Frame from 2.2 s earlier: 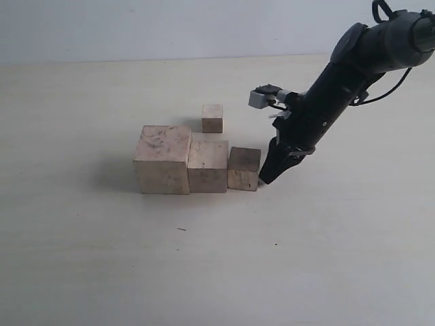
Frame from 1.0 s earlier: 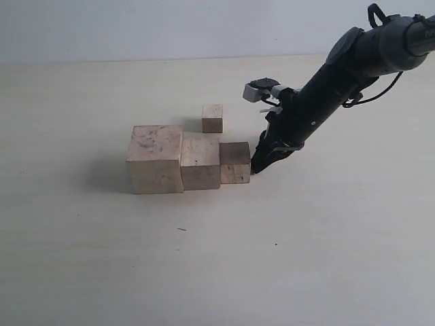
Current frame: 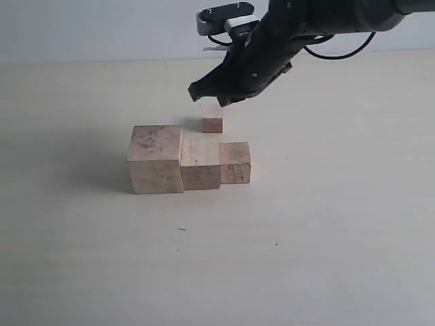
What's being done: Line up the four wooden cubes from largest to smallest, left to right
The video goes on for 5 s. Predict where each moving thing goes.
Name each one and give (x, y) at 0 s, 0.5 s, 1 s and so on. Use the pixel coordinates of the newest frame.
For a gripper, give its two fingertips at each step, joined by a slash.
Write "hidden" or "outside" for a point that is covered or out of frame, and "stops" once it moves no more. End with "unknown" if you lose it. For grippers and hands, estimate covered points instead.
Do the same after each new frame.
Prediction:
smallest wooden cube: (213, 119) (213, 119) (213, 119) (213, 119) (221, 109) (242, 84) (277, 96) (287, 125) (278, 153) (270, 162) (269, 163)
robot's right gripper: (222, 101)/(222, 101) (194, 114)/(231, 106) (188, 111)/(222, 110) (191, 101)/(224, 100) (198, 118)/(224, 117) (218, 98)/(242, 86) (261, 49)/(282, 35) (289, 132)/(295, 112) (277, 173)/(274, 150) (272, 173)/(272, 152) (270, 172)/(269, 150)

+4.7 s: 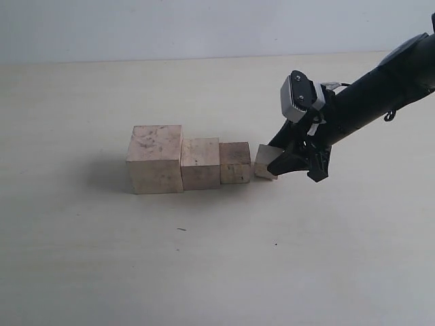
robot's right gripper: (270, 171)/(270, 150) (269, 174)/(269, 148) (271, 137)/(277, 112) (297, 132)/(303, 126) (296, 162)/(296, 162) (289, 172)/(289, 172) (283, 167)/(283, 167) (281, 167)/(281, 167) (278, 164)/(278, 164) stops

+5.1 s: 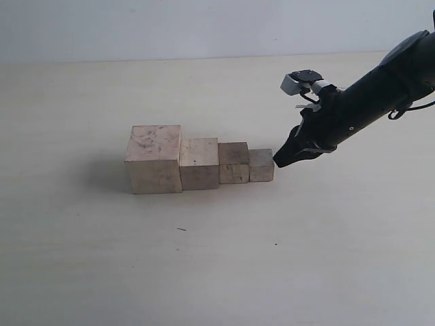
largest wooden cube: (154, 159) (150, 159) (146, 158) (144, 159) (141, 159) (138, 159) stops
second-largest pale wooden cube: (199, 164) (195, 164) (191, 165) (189, 165) (186, 164) (183, 164) stops
third-largest darker wooden cube: (234, 163) (230, 164) (226, 165) (224, 165) (221, 164) (218, 163) stops
smallest wooden cube: (261, 165) (257, 167) (254, 169) (251, 168) (248, 167) (245, 166) stops
robot's right gripper: (276, 162)/(276, 162) (279, 164)/(279, 163) (271, 167)/(271, 167) (265, 163)/(265, 163) (260, 174)/(260, 174) (259, 172)/(259, 172) (296, 91)/(296, 90) outside outside outside outside

